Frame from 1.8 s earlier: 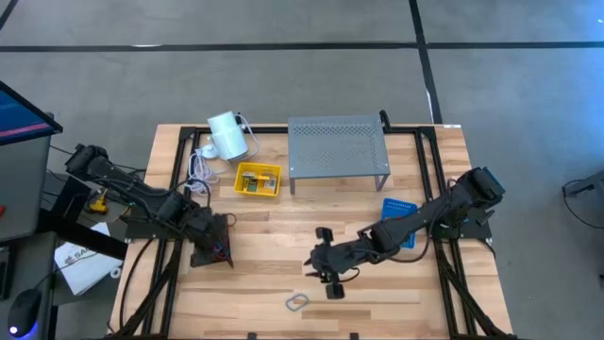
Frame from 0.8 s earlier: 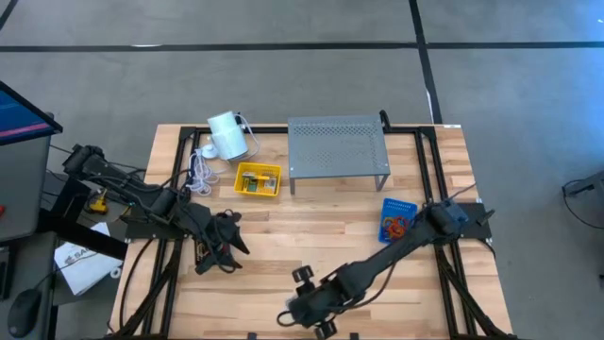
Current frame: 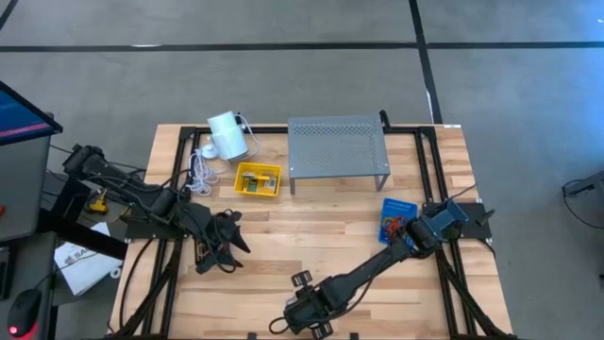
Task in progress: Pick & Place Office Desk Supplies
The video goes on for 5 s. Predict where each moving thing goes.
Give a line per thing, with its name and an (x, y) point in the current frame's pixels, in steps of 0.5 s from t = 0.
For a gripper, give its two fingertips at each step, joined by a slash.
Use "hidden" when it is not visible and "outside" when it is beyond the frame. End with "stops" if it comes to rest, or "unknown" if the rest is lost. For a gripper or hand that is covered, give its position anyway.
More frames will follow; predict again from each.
light blue carabiner: hidden hidden hidden hidden (285, 265) (281, 263) (277, 261) (273, 259) (270, 246) (254, 241) (230, 241)
robot's left gripper: (250, 254)/(242, 267) (250, 253)/(243, 267) (250, 253)/(243, 267) (250, 253)/(243, 267) (271, 242)/(265, 258) (288, 239)/(284, 255) (283, 255)/(280, 266) (281, 261)/(281, 261) (282, 253)/(282, 253) (248, 235)/(248, 235) (225, 242)/(225, 242)
robot's right gripper: (305, 310)/(302, 302) (308, 312)/(306, 305) (306, 306)/(306, 305) (303, 301)/(303, 301) (294, 272)/(294, 272) (286, 260)/(286, 260) (284, 259)/(284, 259) (284, 259)/(284, 259) (282, 258)/(284, 243) (305, 239)/(308, 224) (348, 214)/(354, 203)

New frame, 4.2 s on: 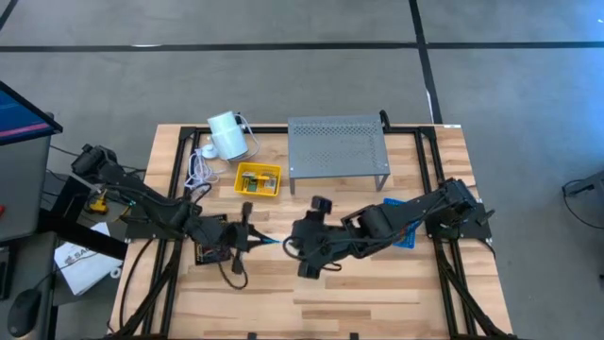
light blue carabiner: (269, 241) (244, 241) (220, 241) (218, 243) (213, 246) stops
robot's left gripper: (275, 243)/(275, 243) (231, 235)/(231, 235) (226, 243)/(226, 243) (222, 246)/(222, 246) (213, 238)/(213, 238) (205, 242)/(205, 242) (208, 238)/(208, 239) (207, 233)/(210, 242) (240, 231)/(241, 243) (255, 211)/(255, 225) (259, 203)/(260, 217)
robot's right gripper: (289, 244)/(293, 227) (320, 227)/(324, 215) (366, 206)/(372, 197) (378, 205)/(380, 197) (373, 208)/(373, 200) (363, 203)/(364, 196) (362, 203)/(364, 196) (362, 205)/(363, 197) (380, 203)/(381, 195) (398, 230)/(400, 225) (400, 243)/(402, 237)

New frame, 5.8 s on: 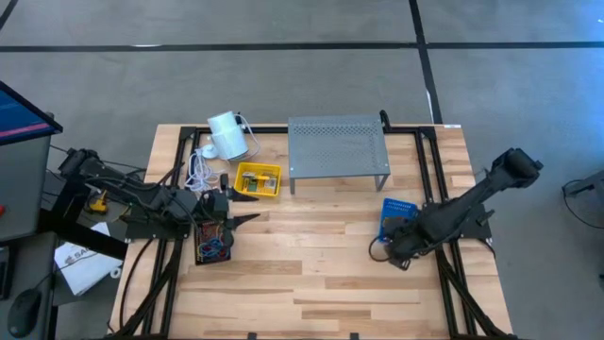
blue basket with rings: (398, 223) (398, 223) (398, 223) (405, 222) (408, 217) (407, 206) (403, 195) (385, 174) (372, 156) (369, 147) (370, 144)
robot's right gripper: (398, 246)/(403, 235) (398, 248)/(403, 238) (398, 248)/(401, 240) (398, 243)/(398, 242) (404, 243)/(404, 243) (404, 231)/(404, 231) (402, 220)/(402, 220) (391, 198)/(391, 198) (378, 180)/(378, 180) (373, 167)/(373, 167) (374, 165)/(374, 165)

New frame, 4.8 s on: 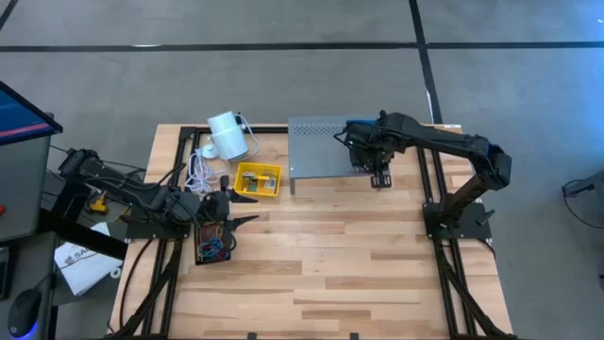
robot's left gripper: (259, 201)/(260, 215) (259, 201)/(260, 215) (259, 201)/(260, 215) (259, 201)/(260, 215) (259, 201)/(260, 215) (257, 201)/(258, 215) (254, 200)/(253, 212) (250, 190)/(249, 202) (244, 190)/(241, 201) (243, 189)/(237, 198) (243, 196)/(239, 204)
robot's right gripper: (374, 165)/(374, 165) (374, 166)/(374, 165) (374, 169)/(374, 163) (369, 167)/(370, 155) (371, 172)/(371, 161) (369, 168)/(371, 157) (358, 180)/(359, 168) (364, 224)/(362, 210) (377, 248)/(375, 233) (379, 251)/(377, 236) (380, 254)/(378, 238)

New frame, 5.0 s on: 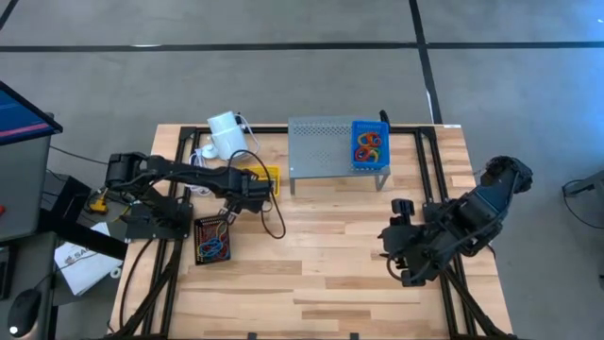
yellow basket with supplies: (257, 181) (265, 202) (269, 208) (273, 216) (274, 223) (275, 225) (275, 225) (275, 225) (275, 225) (275, 225) (279, 227)
robot's left gripper: (243, 196)/(239, 204) (243, 212)/(242, 213) (244, 209)/(244, 209) (255, 204)/(255, 204) (260, 210)/(259, 210) (264, 203)/(255, 206) (270, 225)/(263, 238) (273, 249)/(269, 262) (274, 239)/(272, 252) (272, 243)/(270, 255) (275, 252)/(275, 253)
robot's right gripper: (380, 254)/(378, 238) (380, 254)/(379, 238) (379, 256)/(377, 240) (379, 257)/(378, 241) (381, 260)/(380, 244) (380, 260)/(379, 244) (380, 260)/(379, 244) (376, 266)/(375, 249) (381, 278)/(378, 261) stops

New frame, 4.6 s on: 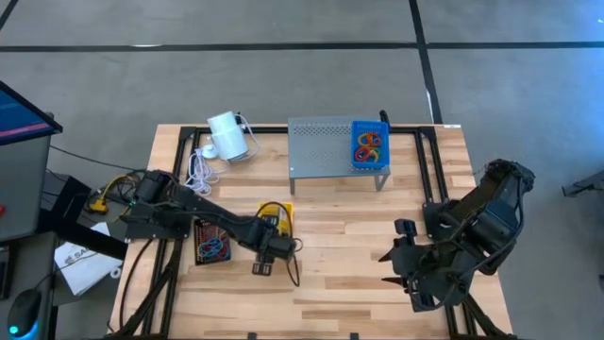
yellow basket with supplies: (275, 225) (280, 228) (277, 225) (270, 219) (261, 209) (269, 187) (287, 167) (301, 157) (315, 148) (319, 142) (308, 142)
robot's left gripper: (272, 244)/(270, 255) (274, 252)/(274, 253) (272, 251)/(272, 251) (268, 243)/(268, 243) (257, 233)/(257, 233) (265, 215)/(265, 215) (283, 186)/(283, 186) (303, 170)/(303, 170) (316, 161)/(316, 161) (312, 164)/(312, 164) (302, 163)/(302, 163)

